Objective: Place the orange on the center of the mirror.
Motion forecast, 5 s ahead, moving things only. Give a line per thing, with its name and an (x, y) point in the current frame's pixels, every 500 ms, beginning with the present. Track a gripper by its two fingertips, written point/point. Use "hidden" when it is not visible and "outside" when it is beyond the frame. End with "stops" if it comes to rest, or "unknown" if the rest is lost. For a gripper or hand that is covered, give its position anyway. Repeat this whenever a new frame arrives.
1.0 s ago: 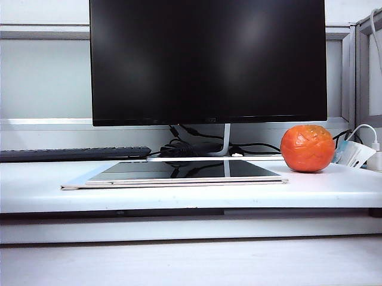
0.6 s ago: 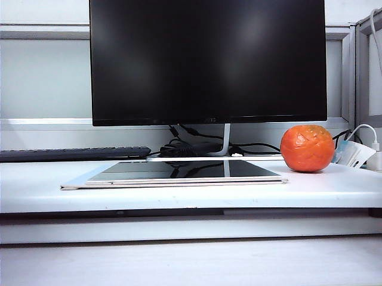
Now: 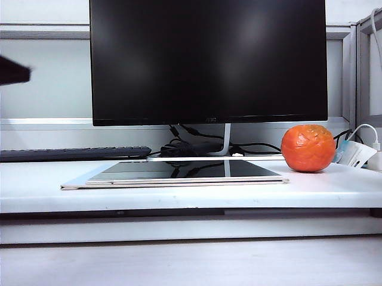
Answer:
orange: (307, 148) (307, 148) (307, 148) (308, 148) (293, 120) (226, 131) (189, 143) (190, 143) (188, 142) (184, 144) (184, 144)
robot's left gripper: (33, 75)/(33, 75) (42, 66)/(42, 66) (42, 66)/(42, 66) (42, 66)/(42, 66) (42, 66)/(42, 66) (42, 66)/(42, 66) (42, 66)/(42, 66) (25, 80)/(25, 80) (13, 85)/(13, 85) (13, 85)/(13, 85) outside
robot's right gripper: outside (356, 50)/outside (281, 111)/(319, 121) (281, 141)/(322, 149) (270, 123)/(300, 134) (179, 126)/(208, 140) (164, 143)/(194, 154) (164, 144)/(194, 155) (161, 138)/(197, 151) (160, 116)/(196, 132) outside

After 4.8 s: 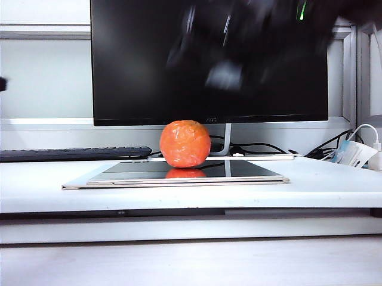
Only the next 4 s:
robot's left gripper: (8, 86)/(8, 86) outside stops
robot's right gripper: (169, 56)/(206, 77) outside outside outside outside outside stops

